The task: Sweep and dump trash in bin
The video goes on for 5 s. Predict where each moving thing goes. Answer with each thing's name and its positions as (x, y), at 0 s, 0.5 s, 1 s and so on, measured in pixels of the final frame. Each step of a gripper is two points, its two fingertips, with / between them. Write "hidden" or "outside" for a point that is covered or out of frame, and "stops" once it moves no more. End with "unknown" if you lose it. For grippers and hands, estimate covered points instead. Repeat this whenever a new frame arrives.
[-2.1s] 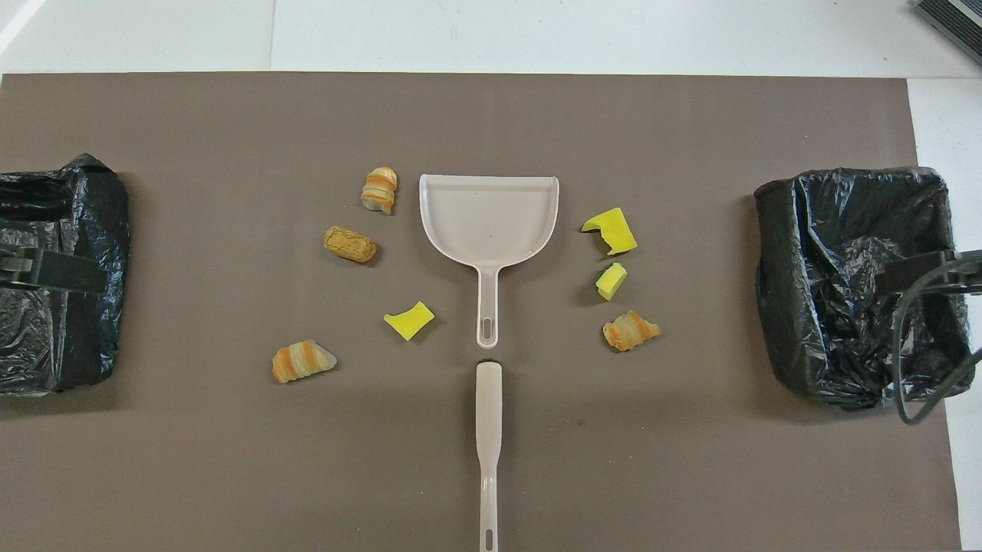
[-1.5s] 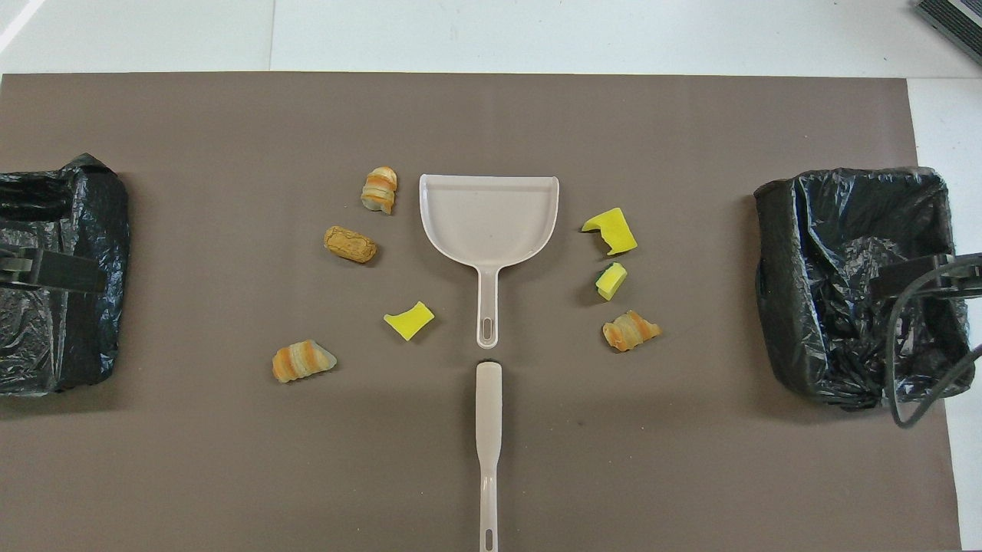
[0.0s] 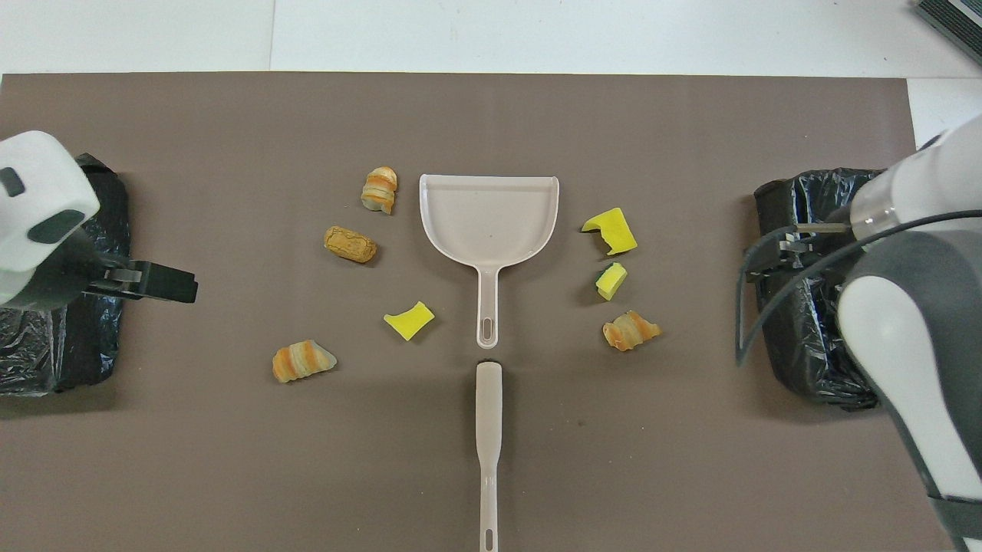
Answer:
beige dustpan: (488, 230) (488, 230) (488, 230) (488, 230) (487, 229) (484, 227) (504, 217) (553, 199) (579, 221) (555, 277) (531, 315)
beige hand brush: (488, 452) (488, 452) (488, 452) (488, 452) (488, 452) (488, 452) (485, 452) (474, 448) (419, 389) (342, 301) (319, 209)
small yellow sponge scrap: (611, 281) hidden hidden hidden (611, 281) (611, 281) (611, 281) hidden (611, 281) hidden (586, 267)
robot's left gripper: (185, 289)/(104, 279) (328, 333)/(262, 317) (452, 416)/(393, 401) (505, 483)/(446, 468) (514, 492)/(455, 478) (516, 496)/(463, 482) (504, 490)/(475, 483) (479, 485)/(463, 482) (426, 421)/(409, 420) (339, 342)/(321, 339) (323, 237)/(306, 231)
robot's right gripper: (825, 274)/(751, 272) (683, 258)/(618, 251) (594, 284)/(532, 278) (533, 300)/(475, 294) (511, 305)/(462, 304) (499, 308)/(480, 308) (511, 288)/(492, 291) (639, 273)/(623, 286) (690, 251)/(684, 270) (650, 277)/(649, 297) (628, 301)/(628, 320)

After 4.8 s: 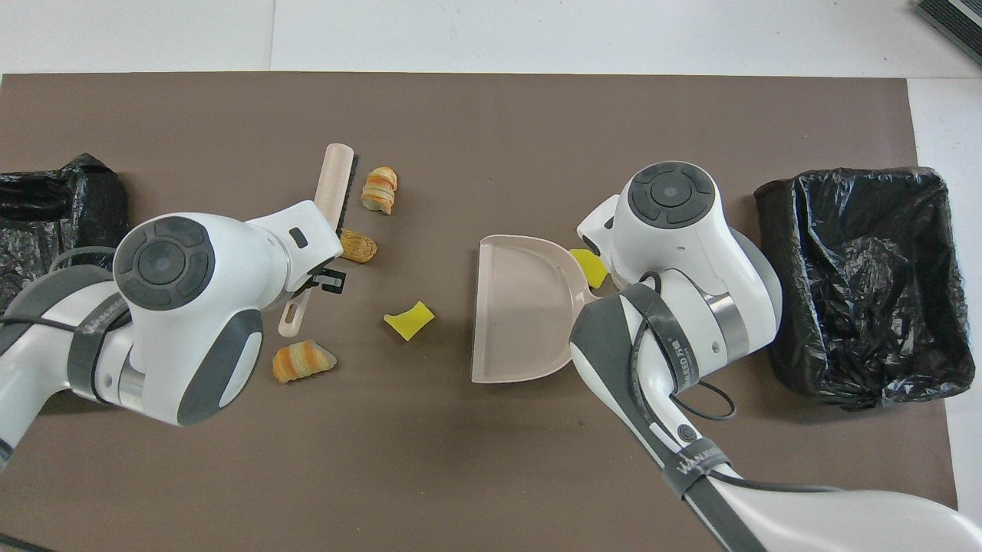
beige dustpan: (537, 311) (520, 320) (497, 329) (494, 340) (488, 352) (485, 356) (485, 357) (493, 364) (500, 374) stops
beige hand brush: (318, 236) (322, 163) (318, 185) (330, 246) (355, 310) (398, 376) (380, 377) (305, 366) (246, 401) (320, 426) (403, 421)
small striped croissant: (379, 189) (379, 189) (379, 191) (390, 251) (410, 313) (434, 394) (442, 406) (458, 416) (465, 425) (465, 425) (494, 418)
brown bread roll: (350, 244) (350, 244) (350, 245) (354, 270) (385, 325) hidden hidden (364, 389) (364, 389) (367, 389) (428, 383)
long striped croissant: (304, 360) (304, 360) (304, 360) (304, 360) hidden (304, 360) (304, 360) (304, 360) (305, 360) (338, 348) (398, 338)
yellow sponge scrap: (408, 320) (408, 320) (408, 320) (408, 320) (413, 351) (398, 426) (398, 415) (398, 410) (397, 409) (397, 409) (452, 414)
robot's left gripper: (320, 273)/(302, 269) (310, 195)/(296, 186) (299, 203)/(291, 190) (299, 261)/(292, 246) (321, 335)/(316, 320) (367, 400)/(359, 386) (368, 416)/(355, 405) (319, 400)/(301, 400) (267, 427)/(250, 434) (337, 451)/(321, 456) (428, 457)/(413, 465)
robot's right gripper: (634, 297)/(635, 316) (615, 315)/(614, 334) (592, 331)/(589, 351) (588, 347)/(584, 366) (582, 357)/(579, 377) (583, 356)/(581, 376) (581, 354)/(579, 373) (586, 344)/(588, 364) (594, 352)/(596, 371) (597, 360)/(598, 379) (597, 360)/(598, 379)

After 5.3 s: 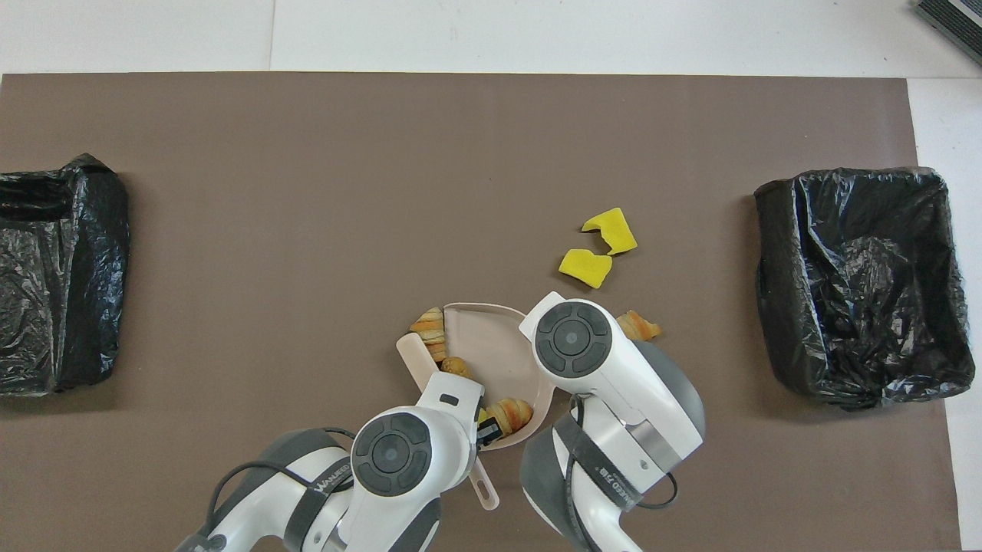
beige dustpan: (502, 376) (502, 376) (500, 373) (497, 370) (497, 370) (497, 370) (507, 355) (569, 323) (712, 293) (876, 263) (948, 248)
beige hand brush: (447, 419) (474, 424) (436, 406) (413, 393) (427, 404) (449, 422) (416, 379) (396, 401) (405, 428) (424, 455) (432, 469)
small striped croissant: (509, 414) (515, 408) (510, 409) (503, 409) (501, 408) (503, 405) (510, 394) (568, 370) (715, 341) (884, 310) (956, 290)
brown bread roll: (462, 379) (491, 369) (489, 367) (485, 364) (492, 365) (513, 365) (524, 350) (588, 322) (735, 291) (903, 260) (971, 242)
long striped croissant: (430, 333) (457, 321) (448, 320) (444, 321) (461, 325) (493, 333) (503, 319) (566, 286) (710, 254) (875, 224) (940, 209)
yellow sponge scrap: (482, 417) hidden (474, 417) (461, 415) (460, 414) hidden (463, 394) (518, 368) (666, 339) (837, 309) (910, 293)
robot's left gripper: (473, 441)/(459, 449) (501, 448)/(486, 453) (461, 442)/(444, 446) (410, 415)/(394, 416) (453, 450)/(437, 448) (459, 456)/(442, 454) (432, 405)/(414, 407) (409, 425)/(391, 427) (427, 478)/(410, 481) (443, 494)/(426, 497) (446, 503)/(427, 505)
robot's right gripper: (597, 360)/(598, 379) (597, 360)/(598, 379) (595, 362)/(596, 381) (589, 367)/(588, 386) (589, 367)/(587, 386) (589, 367)/(587, 386) (598, 357)/(596, 376) (664, 340)/(661, 361) (857, 295)/(856, 318) outside outside

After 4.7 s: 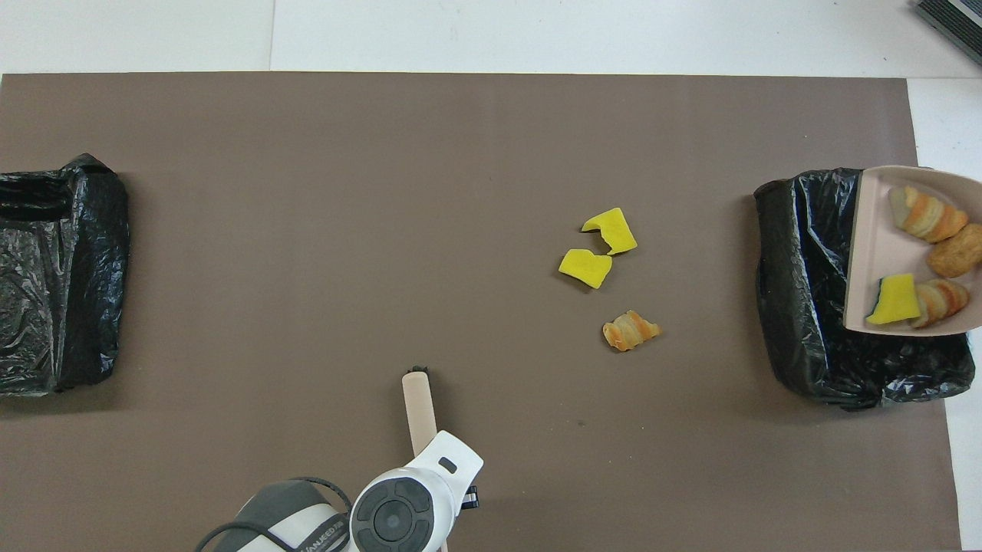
beige dustpan: (930, 253) (954, 249) (955, 271) (967, 269) (965, 258) (920, 219) (837, 184) (661, 183) (514, 197) (446, 216) (431, 225)
small striped croissant: (939, 301) (959, 289) (929, 314) (920, 319) (912, 321) (908, 318) (905, 316) hidden (905, 316) stops
brown bread roll: (957, 250) (975, 241) (969, 256) (928, 258) (897, 259) (899, 261) (901, 262) hidden (901, 262) stops
long striped croissant: (928, 215) (942, 210) (925, 240) (891, 253) (866, 262) (867, 261) (868, 261) hidden (868, 261) stops
yellow sponge scrap: (893, 299) (913, 293) (880, 311) (874, 309) (869, 308) (869, 308) (870, 308) hidden (870, 308) stops
robot's left gripper: (444, 496)/(427, 499) (452, 499)/(421, 504) (443, 429)/(384, 450) (373, 350)/(309, 371) (239, 305)/(169, 308) (170, 290)/(92, 285) (147, 279)/(67, 276) (141, 276)/(60, 274) (119, 285)/(33, 282) (130, 291)/(46, 287) (136, 302)/(53, 295)
robot's right gripper: outside outside outside outside outside outside (944, 260)/(921, 277) (678, 283)/(656, 288) (501, 284)/(480, 284) (445, 305)/(426, 305) (448, 304)/(408, 304)

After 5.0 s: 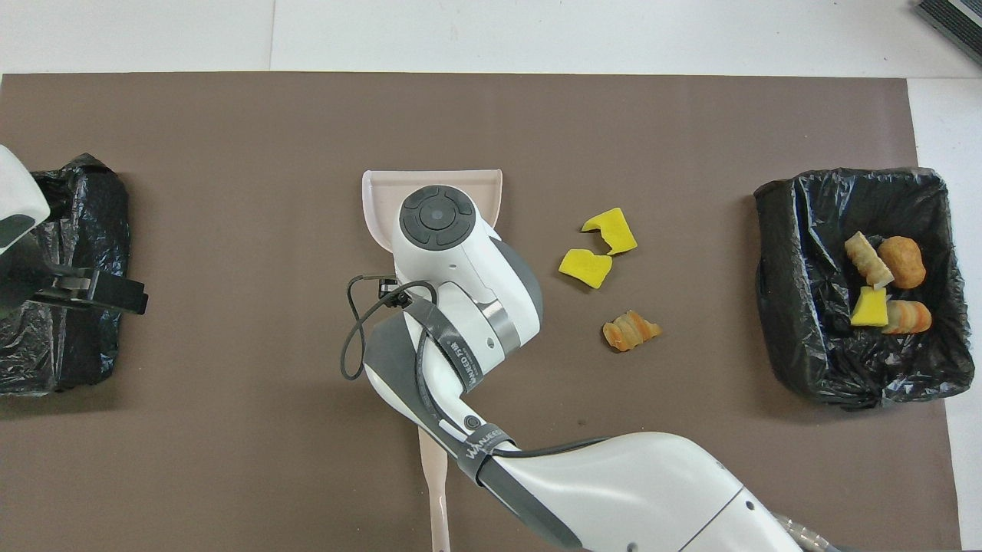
beige hand brush: (434, 471) (434, 471) (434, 471) (434, 471) (436, 471) (452, 458) (514, 446) (603, 361) (669, 304) (675, 313) (649, 330)
robot's left gripper: (136, 301)/(53, 294) (129, 305)/(45, 297) (127, 302)/(43, 295) (126, 302)/(42, 295) (126, 302)/(42, 295) (127, 302)/(42, 295) (144, 297)/(60, 286) (258, 275)/(184, 254) (404, 253)/(341, 244) (454, 290)/(398, 284) (441, 305)/(420, 304)
robot's right gripper: (446, 306)/(410, 305) (462, 329)/(398, 326) (471, 456)/(409, 465) (478, 500)/(419, 509) (461, 506)/(428, 509) (460, 490)/(443, 491) (524, 480)/(506, 479) (614, 384)/(596, 384) (693, 320)/(676, 322) (704, 332)/(688, 335) (654, 359)/(638, 360)

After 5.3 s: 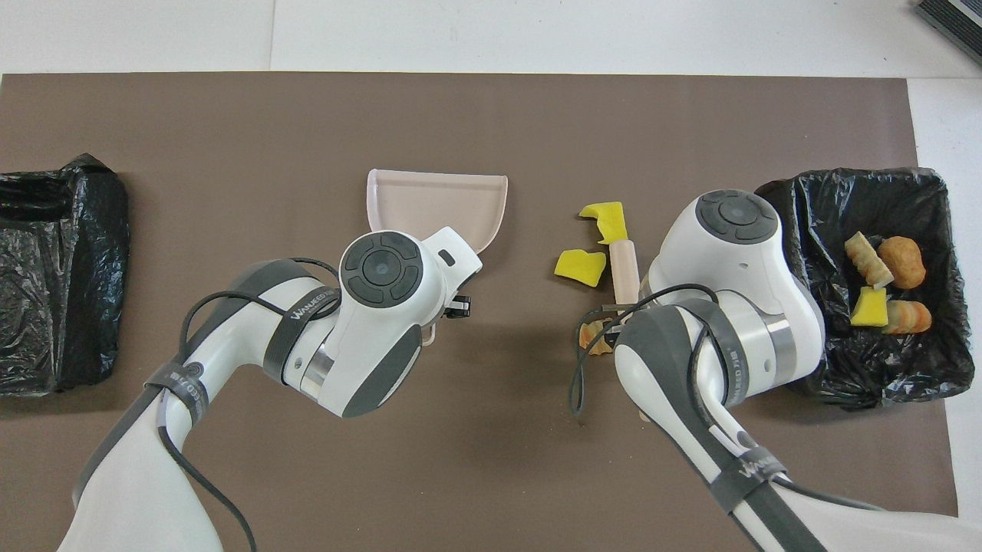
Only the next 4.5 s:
beige dustpan: (434, 227) (427, 218) (432, 242) (442, 275) (452, 308) (460, 326) (460, 318) (455, 314) (454, 312) (460, 305)
beige hand brush: (634, 333) (706, 327) (657, 362) (601, 366) (544, 370) (525, 357) (618, 303) (655, 277) (588, 316) (537, 346)
notched yellow sponge scrap: (606, 221) (609, 221) (609, 221) (609, 221) (609, 221) (609, 221) (609, 221) (600, 229) (536, 268) (488, 292)
small yellow sponge scrap: (580, 267) (580, 267) (580, 267) (572, 266) (565, 264) (560, 264) (560, 264) (560, 264) (510, 292) (465, 312)
golden croissant piece: (605, 336) (603, 336) (602, 336) (568, 330) (534, 325) hidden (499, 308) (491, 296) (459, 296) (439, 291)
robot's left gripper: (437, 307)/(418, 306) (392, 293)/(374, 286) (358, 299)/(345, 283) (351, 340)/(345, 320) (364, 354)/(361, 334) (371, 350)/(368, 330) (373, 352)/(367, 333) (368, 356)/(361, 337) (368, 356)/(360, 337) (378, 350)/(370, 332)
robot's right gripper: (644, 353)/(628, 353) (730, 350)/(711, 351) (673, 382)/(657, 382) (616, 392)/(601, 389) (566, 398)/(551, 395) (512, 392)/(497, 388) (651, 327)/(634, 330) (701, 261)/(686, 268) (605, 334)/(591, 339) (537, 380)/(522, 385)

